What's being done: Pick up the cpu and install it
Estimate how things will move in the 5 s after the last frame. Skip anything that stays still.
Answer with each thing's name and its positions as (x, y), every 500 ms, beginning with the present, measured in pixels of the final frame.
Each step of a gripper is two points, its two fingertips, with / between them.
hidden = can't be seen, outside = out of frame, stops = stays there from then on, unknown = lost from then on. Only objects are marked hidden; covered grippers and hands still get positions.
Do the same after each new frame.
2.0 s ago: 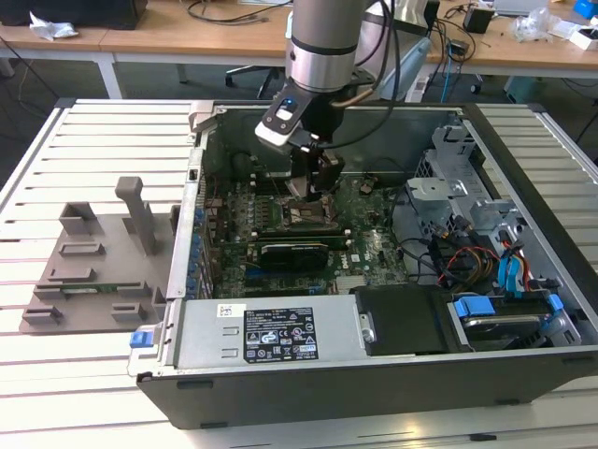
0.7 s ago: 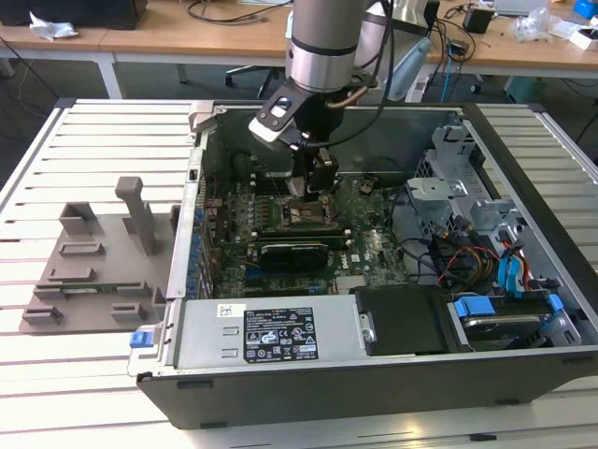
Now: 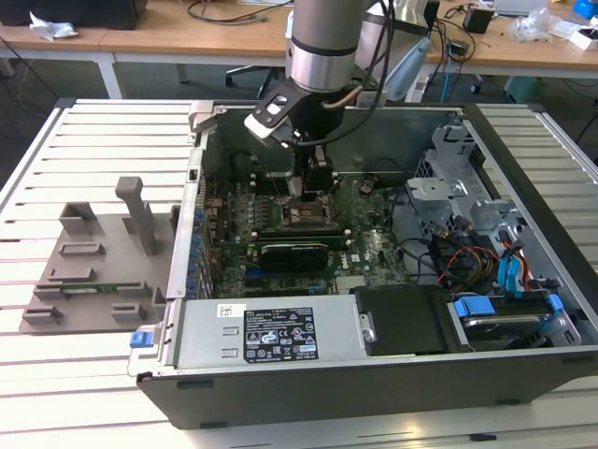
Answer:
gripper: (307, 201)/(301, 182) (306, 201)/(301, 182) (305, 202)/(302, 183) (305, 203)/(302, 183) (305, 203)/(302, 184) (305, 204)/(302, 184) (305, 205)/(302, 186) (305, 207)/(302, 188) (305, 210)/(302, 190) stops

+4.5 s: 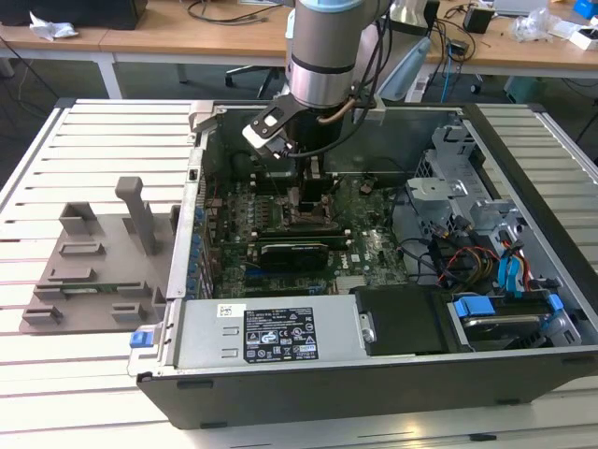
square silver CPU: (302, 195) (302, 198) (303, 200) (303, 203) (304, 206) stops
gripper: (305, 211)/(302, 192) (304, 213)/(301, 194) (304, 215)/(301, 196) (305, 217)/(302, 198) (305, 220)/(302, 201) (306, 223)/(303, 204) (306, 224)/(303, 205) (306, 224)/(303, 205) (306, 225)/(303, 203) (306, 224)/(303, 203) (307, 215)/(304, 194)

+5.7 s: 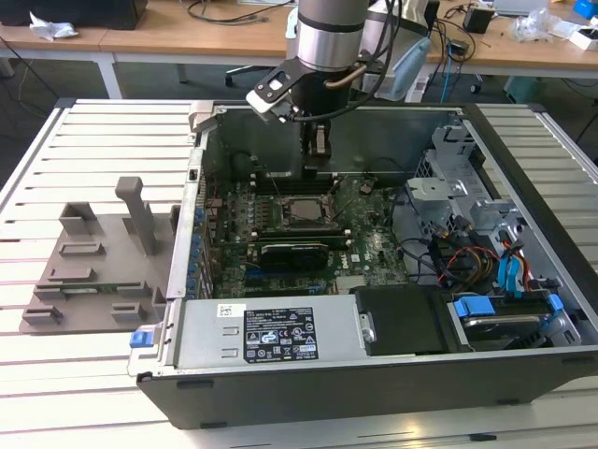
gripper: (308, 179)/(308, 179) (308, 179)/(308, 179) (308, 179)/(308, 179) (308, 179)/(308, 179) (318, 179)/(318, 179) (338, 179)/(338, 178) (352, 179)/(352, 178) (359, 182)/(359, 182) (360, 185)/(360, 184) stops

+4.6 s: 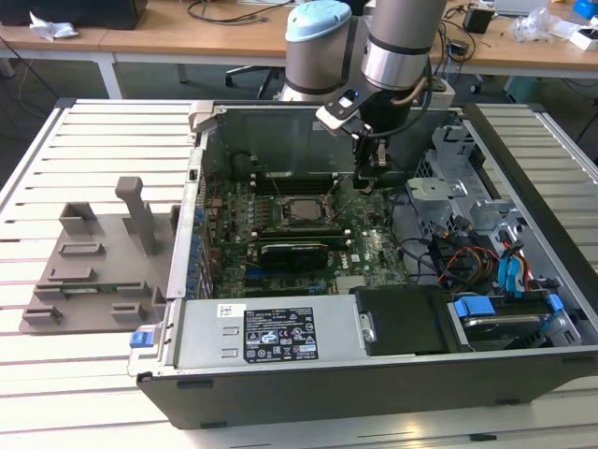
metal CPU socket retention frame: (341, 196) (337, 195) (334, 193) (331, 192) (328, 192) (326, 192) (320, 196) (312, 204) (306, 210) stops
gripper: (359, 188)/(359, 188) (357, 188)/(357, 188) (351, 188)/(351, 188) (346, 188)/(346, 188) (342, 189)/(341, 188) (339, 189)/(339, 188) (336, 189)/(336, 188) (334, 189)/(333, 189) (328, 189)/(328, 189) (324, 190)/(324, 190) (318, 194)/(318, 193)

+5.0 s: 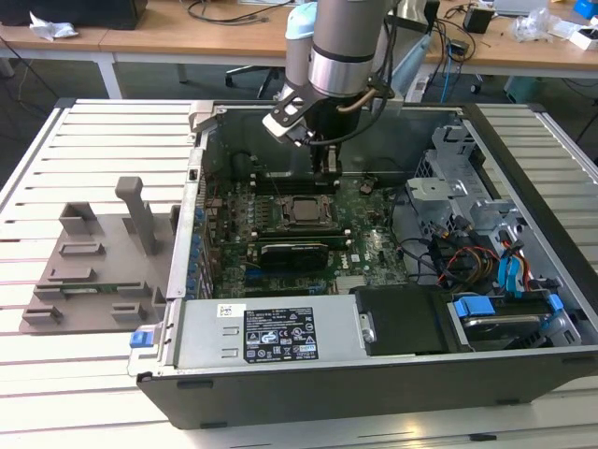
gripper: (318, 194)/(318, 193) (311, 195)/(310, 194) (307, 196)/(307, 196) (304, 196)/(304, 196) (301, 198)/(301, 198) (298, 202)/(298, 201) (296, 206)/(296, 206) (293, 208)/(293, 208) (291, 210)/(291, 210) (292, 211)/(292, 211) (300, 211)/(300, 211)

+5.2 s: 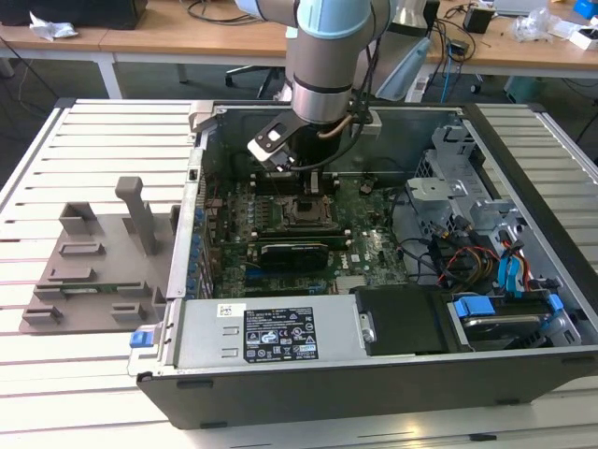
gripper: (303, 211)/(303, 210) (304, 208)/(304, 208) (305, 204)/(305, 204) (305, 201)/(305, 201) (305, 198)/(305, 198) (305, 196)/(305, 196) (306, 195)/(306, 194) (306, 193)/(306, 193) (306, 190)/(306, 190) (306, 188)/(306, 187) (306, 186)/(306, 185)

